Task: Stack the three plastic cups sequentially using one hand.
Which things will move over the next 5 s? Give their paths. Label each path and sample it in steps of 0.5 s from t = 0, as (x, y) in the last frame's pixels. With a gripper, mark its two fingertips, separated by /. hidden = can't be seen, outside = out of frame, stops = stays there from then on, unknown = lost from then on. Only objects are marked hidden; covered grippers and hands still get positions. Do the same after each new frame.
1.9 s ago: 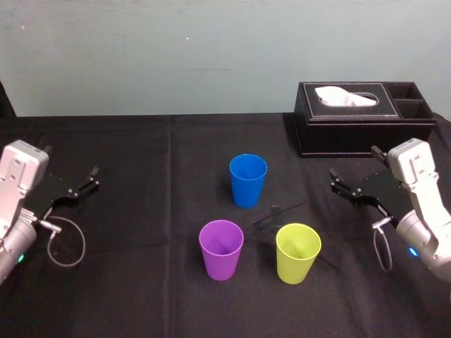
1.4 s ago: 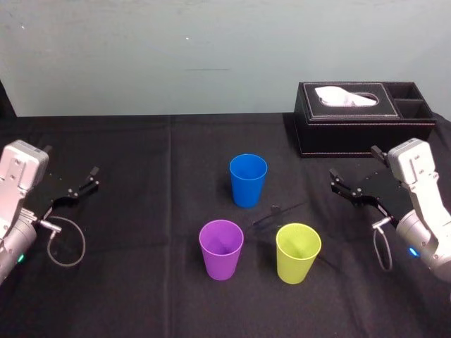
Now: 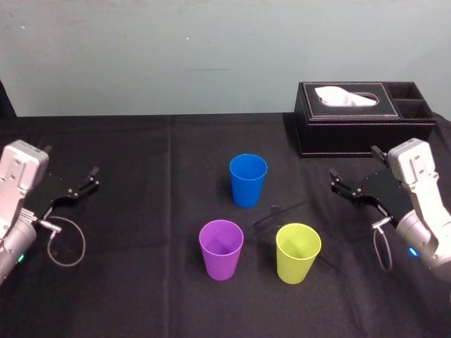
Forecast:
robot's right gripper: (330, 167)/(369, 147) (330, 167)/(369, 147) (324, 171)/(362, 150) (328, 177)/(366, 153) (343, 197)/(379, 167) (341, 242)/(371, 207) (322, 268)/(351, 231) (312, 277)/(339, 241) (307, 276)/(334, 242) (299, 277)/(325, 243) (292, 277)/(317, 243)

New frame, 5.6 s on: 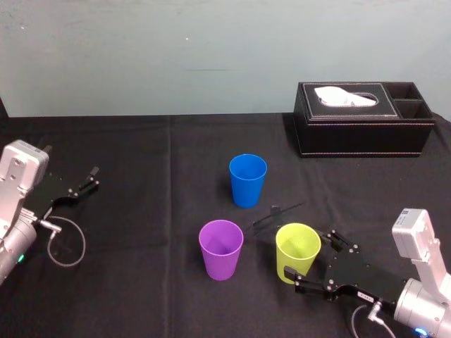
yellow-green plastic cup: (297, 253) (297, 253) (297, 252) (298, 251) (301, 240) (301, 215) (286, 187) (268, 162) (261, 154) (255, 147) (251, 145)
robot's right gripper: (282, 266)/(308, 233) (278, 262)/(303, 229) (280, 258)/(300, 232) (281, 257)/(300, 233) (283, 248)/(304, 223) (283, 219)/(305, 193) (270, 188)/(293, 163) (248, 163)/(272, 141) (241, 151)/(264, 131) (237, 146)/(260, 128) (234, 141)/(258, 124)

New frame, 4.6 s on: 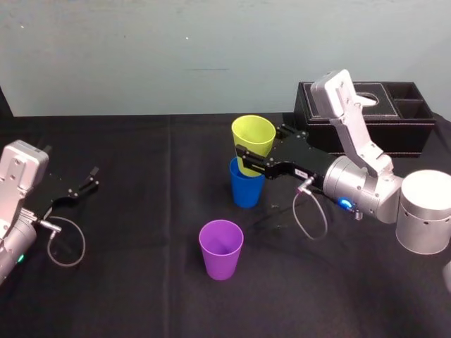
yellow-green plastic cup: (253, 145) (251, 145) (248, 145) (247, 151) (248, 160) (248, 172) stops
robot's right gripper: (236, 144)/(259, 126) (234, 141)/(257, 124) (232, 144)/(255, 128) (231, 151)/(254, 135) (233, 156)/(255, 140) (230, 158)/(259, 137) (229, 159)/(259, 136) (242, 166)/(273, 141) (264, 201)/(292, 170) (259, 242)/(284, 207) (246, 265)/(269, 229)

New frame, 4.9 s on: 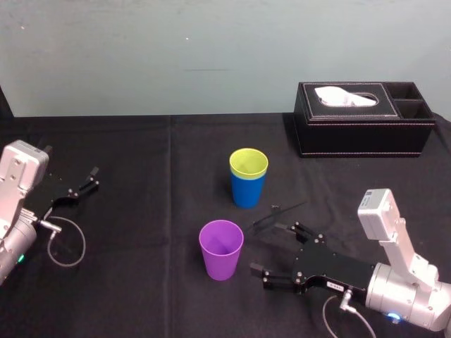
purple plastic cup: (221, 249) (221, 249) (221, 249) (221, 249) (221, 249) (221, 249) (219, 250) (220, 250) (225, 242) (238, 217) (251, 176)
robot's right gripper: (248, 263)/(271, 227) (238, 267)/(261, 230) (228, 267)/(250, 230) (217, 268)/(240, 231) (210, 265)/(233, 229) (205, 265)/(227, 230) (207, 261)/(225, 233) (208, 259)/(224, 234) (211, 255)/(227, 229) (225, 225)/(245, 201) (237, 180)/(259, 157)

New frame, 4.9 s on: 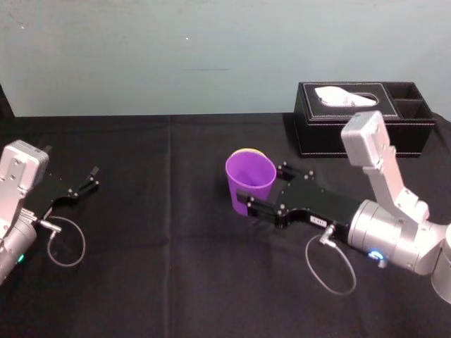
purple plastic cup: (250, 182) (254, 149) (255, 144) (255, 141) (253, 141) (252, 142) (251, 147) (251, 151) (249, 170) stops
robot's right gripper: (235, 189)/(257, 166) (239, 153)/(262, 133) (242, 144)/(265, 126) (238, 142)/(261, 125) (237, 141)/(260, 125) (238, 142)/(261, 127) (238, 149)/(260, 134) (237, 153)/(259, 138) (234, 157)/(264, 136) (236, 155)/(267, 133) (280, 156)/(313, 137)

